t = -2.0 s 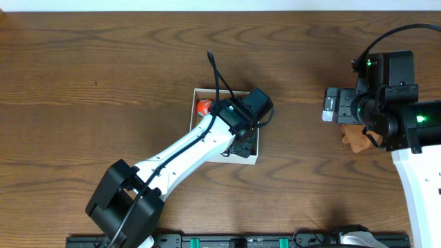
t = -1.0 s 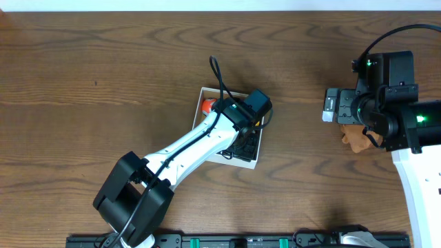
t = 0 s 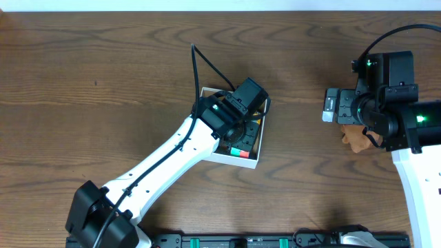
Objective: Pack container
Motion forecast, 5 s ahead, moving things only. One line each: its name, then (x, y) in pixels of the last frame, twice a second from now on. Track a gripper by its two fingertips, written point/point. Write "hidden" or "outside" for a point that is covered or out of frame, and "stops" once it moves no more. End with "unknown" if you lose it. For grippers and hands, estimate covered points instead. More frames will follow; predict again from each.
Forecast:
brown plush toy: (360, 132) (360, 132) (360, 132) (360, 132) (360, 132) (360, 132) (359, 133) (339, 128) (295, 115) (249, 106) (221, 128)
robot's left gripper: (236, 135)/(249, 140) (241, 138)/(242, 138) (241, 144)/(242, 144) (240, 145)/(240, 146) (181, 129)/(215, 137) (107, 130)/(147, 121) (98, 134)/(138, 121) (98, 133)/(138, 121) (98, 133)/(138, 121) (65, 145)/(101, 123) (58, 153)/(90, 125)
robot's right gripper: (327, 100)/(369, 103) (327, 100)/(369, 103) (327, 100)/(369, 103) (327, 101)/(369, 104) (331, 99)/(373, 105) (364, 101)/(402, 113) (345, 123)/(379, 127) (349, 130)/(360, 132) (322, 112)/(331, 111) (246, 109)/(254, 103) (217, 133)/(223, 126)

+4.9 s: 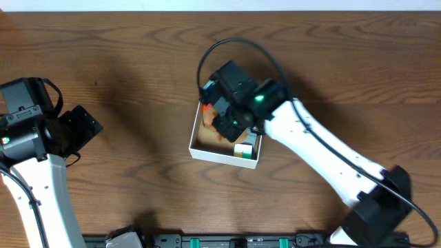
brown plush toy: (222, 125) (218, 139) (216, 138) (215, 137) (214, 138) (213, 138) stops
robot's right gripper: (220, 128)/(226, 121) (212, 148)/(226, 130) (208, 144)/(225, 122) (207, 137)/(224, 113) (212, 126)/(213, 125) (210, 140)/(210, 139) (206, 148)/(206, 147) (204, 148)/(205, 147) (204, 150)/(204, 150) (205, 151)/(205, 151) (206, 153)/(206, 153)

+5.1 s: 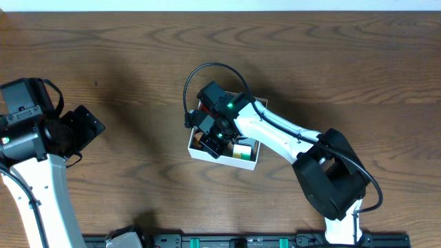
brown plush toy: (210, 139) (212, 139) (212, 139) (212, 139) (213, 139) (212, 139) (212, 139) (222, 137) (234, 135) (230, 133) (223, 131)
red toy fire truck: hidden hidden hidden hidden hidden hidden hidden hidden (227, 118) (229, 114) (231, 110)
robot's right gripper: (207, 153)/(207, 153) (213, 149)/(214, 147) (218, 148)/(224, 139) (219, 145)/(228, 133) (215, 152)/(228, 133) (210, 151)/(221, 133) (216, 141)/(216, 141) (233, 130)/(233, 130) (243, 131)/(243, 131) (227, 142)/(229, 137) (218, 144)/(223, 132)

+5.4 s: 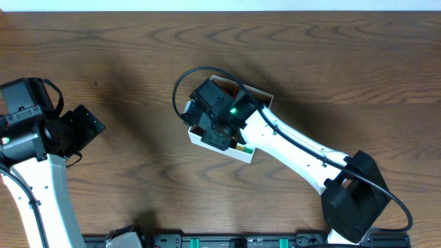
brown plush toy: (216, 129) (217, 128) (218, 125) (218, 125) (218, 124) (219, 123) (220, 123) (219, 123) (214, 124) (211, 123) (210, 122)
robot's left gripper: (61, 153)/(92, 125) (61, 153)/(92, 125) (61, 153)/(92, 125) (61, 153)/(92, 125) (61, 154)/(93, 126) (61, 154)/(93, 126) (63, 150)/(96, 125) (70, 143)/(106, 123) stops
robot's right gripper: (211, 140)/(218, 122) (207, 136)/(213, 120) (223, 114)/(223, 114) (226, 122)/(226, 122) (231, 139)/(231, 139) (227, 114)/(228, 114) (238, 97)/(247, 92) (228, 113)/(228, 112) (214, 126)/(214, 126) (209, 128)/(209, 128) (215, 120)/(224, 109)

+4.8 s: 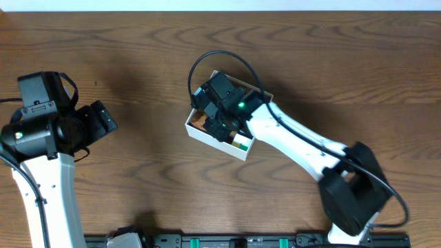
white cardboard box: (229, 115) (229, 115) (229, 115) (222, 112) (216, 110) (212, 111) stops
brown plush toy: (209, 122) (210, 121) (211, 121) (206, 120) (202, 120) (199, 122) stops
multicolored puzzle cube: (241, 143) (241, 143) (241, 143) (239, 136) (237, 132) (235, 132) stops
red-orange ball: hidden hidden (220, 92) (209, 92) (200, 93) (196, 94) stops
red toy fire truck: hidden hidden (235, 103) (225, 100) (218, 97) (214, 98) stops
yellow and grey toy truck: hidden hidden (252, 117) (244, 111) (238, 107) (234, 106) stops
robot's left gripper: (69, 140)/(105, 120) (69, 138)/(107, 120) (78, 130)/(118, 117) (78, 130)/(118, 117) (78, 130)/(118, 117) (78, 130)/(118, 117) (81, 105)/(121, 97) (95, 103)/(133, 97) (101, 145)/(142, 142) (105, 156)/(145, 153) (105, 156)/(145, 153)
robot's right gripper: (211, 126)/(214, 123) (239, 98)/(254, 91) (288, 103)/(288, 103) (262, 95)/(264, 95) (255, 88)/(260, 87) (247, 92)/(252, 90) (260, 74)/(291, 65) (326, 65)/(366, 67) (320, 127)/(359, 128) (309, 151)/(344, 153) (309, 152)/(344, 154)

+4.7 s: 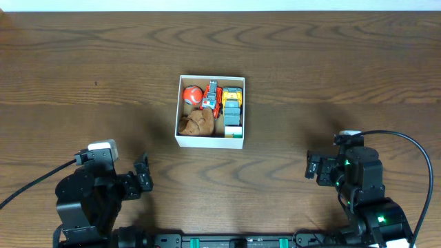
robot's left gripper: (105, 156)/(145, 153) (105, 156)/(145, 153) (105, 156)/(145, 153) (105, 156)/(145, 153) (105, 156)/(145, 153) (105, 156)/(145, 153) (102, 164)/(143, 162) (111, 147)/(148, 146) (111, 140)/(149, 140) stops
robot's right gripper: (309, 152)/(344, 154) (310, 152)/(345, 155) (323, 145)/(361, 145) (320, 137)/(357, 137) stops

